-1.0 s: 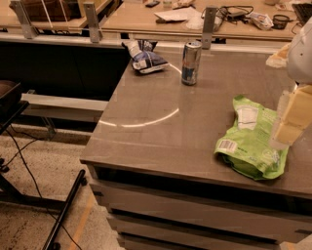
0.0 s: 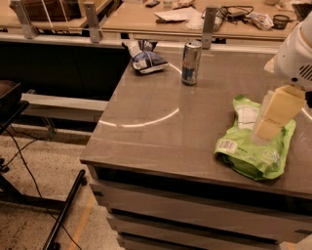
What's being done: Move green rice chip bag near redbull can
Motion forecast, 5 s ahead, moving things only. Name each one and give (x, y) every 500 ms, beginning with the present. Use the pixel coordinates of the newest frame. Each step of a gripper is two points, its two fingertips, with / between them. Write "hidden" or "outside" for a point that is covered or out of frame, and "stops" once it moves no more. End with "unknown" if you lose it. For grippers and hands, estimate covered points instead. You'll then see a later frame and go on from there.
green rice chip bag: (256, 140) (256, 140) (256, 140) (256, 140) (253, 139) (249, 138) (247, 136) (246, 133) (244, 127) (242, 110) (244, 105)
robot gripper: (257, 142)/(266, 68) (247, 151)/(266, 85) (240, 161)/(264, 101) (233, 168)/(259, 115) (229, 172)/(254, 123) (228, 175)/(250, 132) (231, 172)/(245, 142) (233, 168)/(243, 146) (236, 160)/(243, 139) (237, 138)/(243, 119) (241, 130)/(245, 112)

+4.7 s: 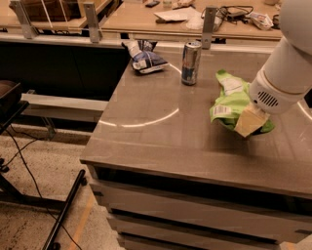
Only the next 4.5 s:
green rice chip bag: (241, 105) (245, 105) (241, 101) (233, 96) (228, 92) (224, 89) (224, 89) (223, 91) (222, 93) (221, 93)
robot gripper: (237, 131)/(242, 113) (242, 129)/(246, 111) (239, 125)/(243, 107) (232, 119)/(236, 103) (226, 114)/(231, 99) (223, 112)/(228, 97) (222, 113)/(227, 97) (222, 115)/(229, 94) (220, 121)/(232, 85) (218, 125)/(233, 79)

